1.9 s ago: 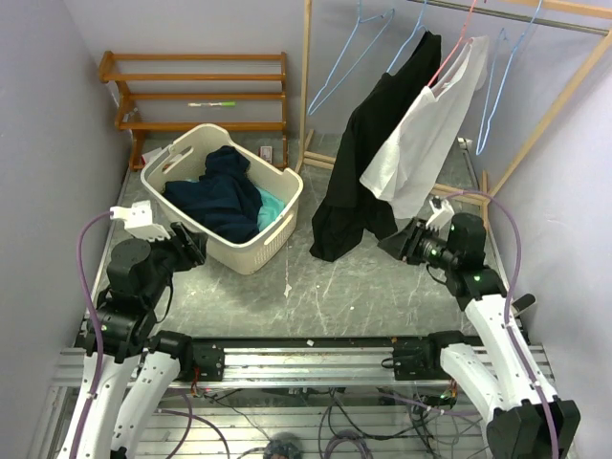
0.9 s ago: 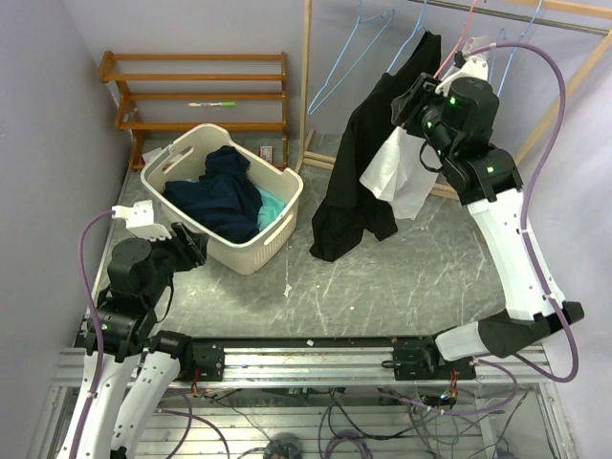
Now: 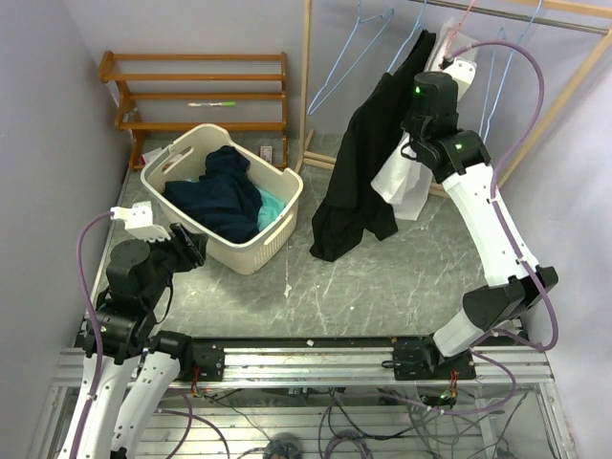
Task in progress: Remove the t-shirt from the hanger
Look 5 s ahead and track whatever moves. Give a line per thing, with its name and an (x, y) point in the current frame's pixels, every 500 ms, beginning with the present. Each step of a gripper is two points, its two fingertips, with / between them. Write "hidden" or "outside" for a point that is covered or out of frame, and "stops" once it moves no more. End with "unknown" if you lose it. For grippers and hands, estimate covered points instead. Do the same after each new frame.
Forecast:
white t-shirt: (427, 126) (431, 136) (435, 137) (433, 135) (430, 131) (443, 123) (441, 144) (393, 224) (369, 266) (359, 280) (348, 278)
pink hanger: (442, 57) (459, 67) (464, 68) (459, 67) (455, 60) (479, 50) (453, 79) (378, 171) (348, 222) (331, 236) (325, 231)
robot's left gripper: (187, 237)/(206, 234) (187, 237)/(206, 234) (187, 237)/(206, 235) (188, 237)/(206, 235) (188, 237)/(207, 235) (188, 237)/(207, 235) (190, 236)/(211, 236) (203, 229)/(227, 238) (250, 194)/(257, 218) (288, 208)/(288, 232) (303, 221)/(304, 226)
robot's right gripper: (419, 113)/(421, 114) (446, 104)/(448, 105) (461, 97)/(463, 97) (455, 92)/(457, 93) (453, 82)/(455, 82) (485, 75)/(487, 76) (474, 111)/(476, 111) (426, 200)/(428, 199) (412, 248)/(413, 246) (401, 240)/(402, 238) (394, 237)/(394, 236)

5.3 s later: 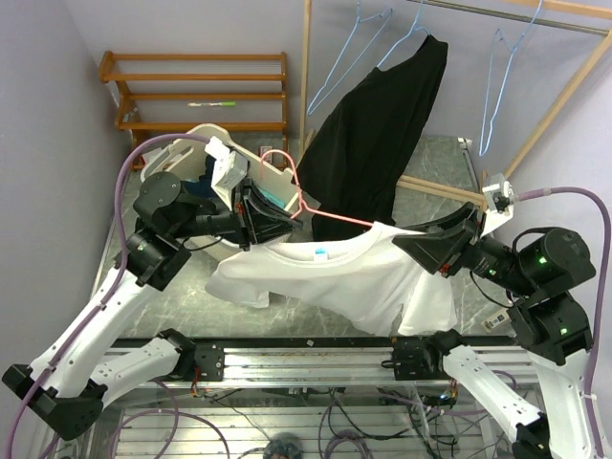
white t-shirt: (339, 276) (323, 260) (319, 266) (331, 267) (317, 285) (292, 312) stops
pink hanger: (320, 228) (306, 217) (302, 223) (299, 228) (301, 231) (313, 243) (319, 249) (323, 248) (357, 212) (439, 151) (482, 107)
robot's left gripper: (301, 224)/(301, 224) (282, 214)/(282, 214) (282, 223)/(282, 223) (275, 229)/(275, 229) (277, 227)/(277, 227) (298, 239)/(298, 239) (307, 246)/(307, 246) (310, 243)/(310, 243) (289, 208)/(303, 237) (228, 218)/(248, 231) (213, 237)/(220, 239)
robot's right gripper: (394, 235)/(398, 228) (406, 257)/(420, 246) (414, 231)/(416, 231) (476, 228)/(478, 229) (443, 239)/(456, 239) (400, 247)/(411, 230) (361, 233)/(366, 218) (358, 243)/(359, 239) (376, 225)/(376, 224) (489, 169)/(491, 169) (466, 134)/(468, 135)

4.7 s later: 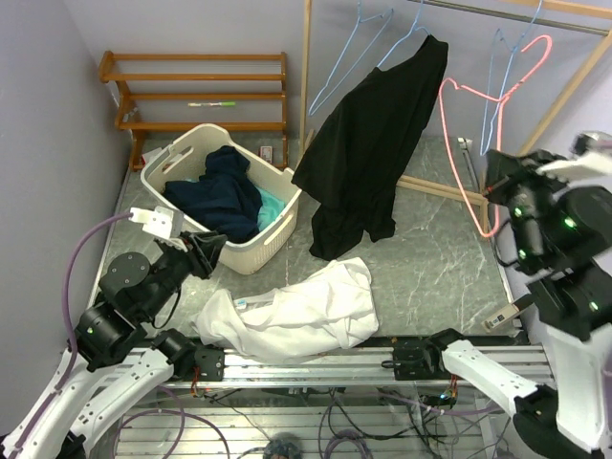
pink hanger: (486, 124) (478, 92) (466, 73) (469, 66) (462, 60) (454, 62) (472, 65) (470, 72) (475, 69) (466, 69) (472, 69)
black t-shirt: (365, 149) (365, 149) (365, 149) (365, 149) (365, 150) (363, 156) (364, 162) stops
robot's left gripper: (218, 232)/(225, 235) (214, 239)/(223, 242) (212, 241)/(224, 244) (214, 241)/(228, 247) (215, 242)/(229, 248) (217, 242)/(233, 248) (223, 242)/(239, 249) (259, 254)/(275, 266) (298, 290)/(321, 310) (312, 302)/(332, 328) (315, 313)/(332, 335)
robot's right gripper: (491, 150)/(493, 150) (474, 113)/(476, 114) (467, 91)/(469, 92) (472, 81)/(474, 82) (464, 74)/(466, 74) (450, 88)/(456, 90) (454, 129)/(469, 135) (436, 183)/(449, 185) (414, 229)/(429, 227) (418, 241)/(434, 239) (419, 242)/(436, 240)

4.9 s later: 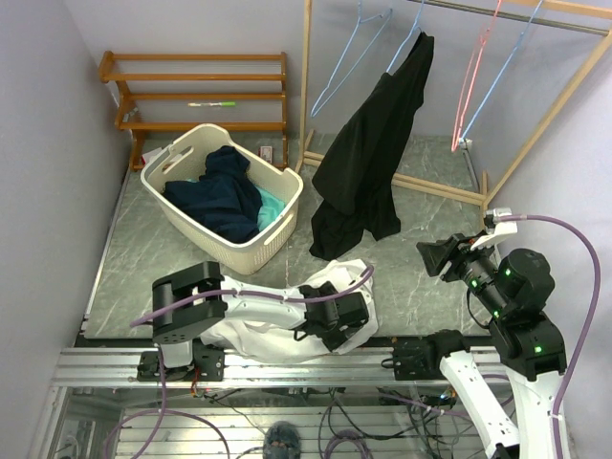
white t-shirt: (295, 317) (298, 317) (311, 231) (285, 147) (219, 130) (238, 185) (239, 190) stops
robot's left gripper: (313, 311)/(332, 336) (328, 323)/(328, 323) (318, 214)/(318, 214) (263, 112)/(263, 112) (209, 101)/(213, 100) (206, 188)/(239, 188) (202, 229)/(228, 229) (202, 239)/(226, 239) stops
robot's right gripper: (419, 242)/(436, 240) (421, 242)/(438, 240) (421, 242)/(438, 240) (419, 242)/(436, 241) (417, 243)/(434, 241) (405, 241)/(420, 239) (398, 169)/(412, 167) (395, 74)/(411, 80) (370, 63)/(390, 70) (383, 82)/(388, 83) (391, 91)/(402, 95)

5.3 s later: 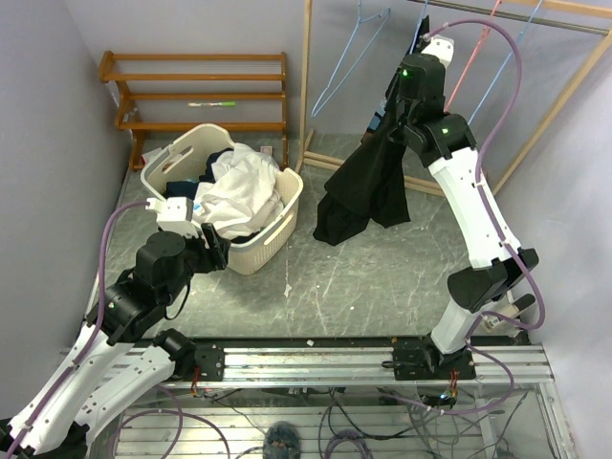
black t-shirt: (376, 154) (379, 157) (387, 163) (393, 179) (384, 238) (371, 277) (353, 279) (350, 284) (331, 281) (316, 279) (313, 277)
blue hanger: (411, 54) (415, 59) (423, 73) (422, 103) (383, 199) (350, 254) (347, 262) (343, 270) (323, 267) (307, 262) (299, 255)
robot's left gripper: (204, 240)/(228, 240) (205, 240)/(228, 240) (205, 241)/(229, 241) (210, 241)/(236, 243) (267, 225)/(285, 241) (334, 205)/(335, 236) (350, 239)/(350, 267) (348, 261)/(348, 261) (330, 253)/(330, 253) (317, 249)/(317, 249) (306, 247)/(306, 247)
robot's right gripper: (397, 94)/(404, 96) (409, 94)/(411, 94) (426, 84)/(429, 85) (421, 145)/(423, 145) (414, 240)/(416, 239) (393, 286)/(393, 284) (393, 296)/(394, 294) (395, 299)/(395, 297) (400, 295)/(410, 277) (399, 290)/(407, 278) (403, 274)/(405, 273)

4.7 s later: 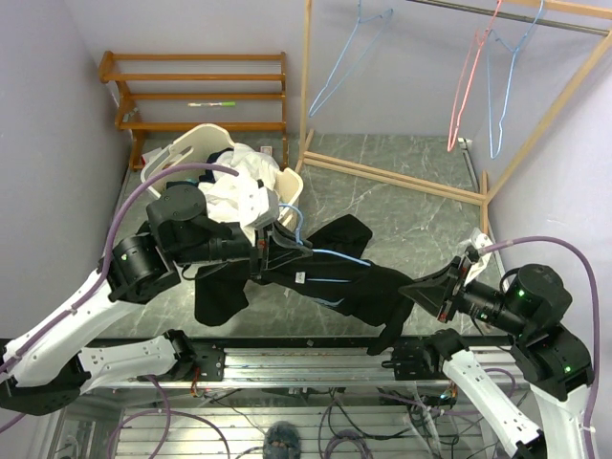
black t-shirt: (312, 279) (314, 275) (312, 273) (292, 294) (300, 296) (302, 294) (309, 287) (328, 278) (325, 280) (321, 283) (322, 278)
blue hanger: (302, 260) (296, 250) (289, 243) (317, 254) (341, 266) (355, 267) (386, 248) (391, 233) (383, 234) (372, 245) (392, 229)
robot's left gripper: (310, 247)/(310, 247) (298, 241)/(298, 241) (274, 234)/(274, 234) (312, 245)/(312, 245) (345, 257)/(345, 257) (346, 245)/(350, 264) (283, 221)/(299, 236) (247, 235)/(264, 247) (241, 252)/(258, 262) stops
robot's right gripper: (401, 285)/(402, 283) (422, 257)/(423, 256) (432, 254)/(434, 254) (414, 268)/(424, 258) (387, 272)/(393, 260) (391, 273)/(391, 272) (406, 262)/(407, 261) (414, 241)/(415, 241) (415, 234)/(417, 233) (392, 247)/(393, 247) (419, 234)/(421, 234)

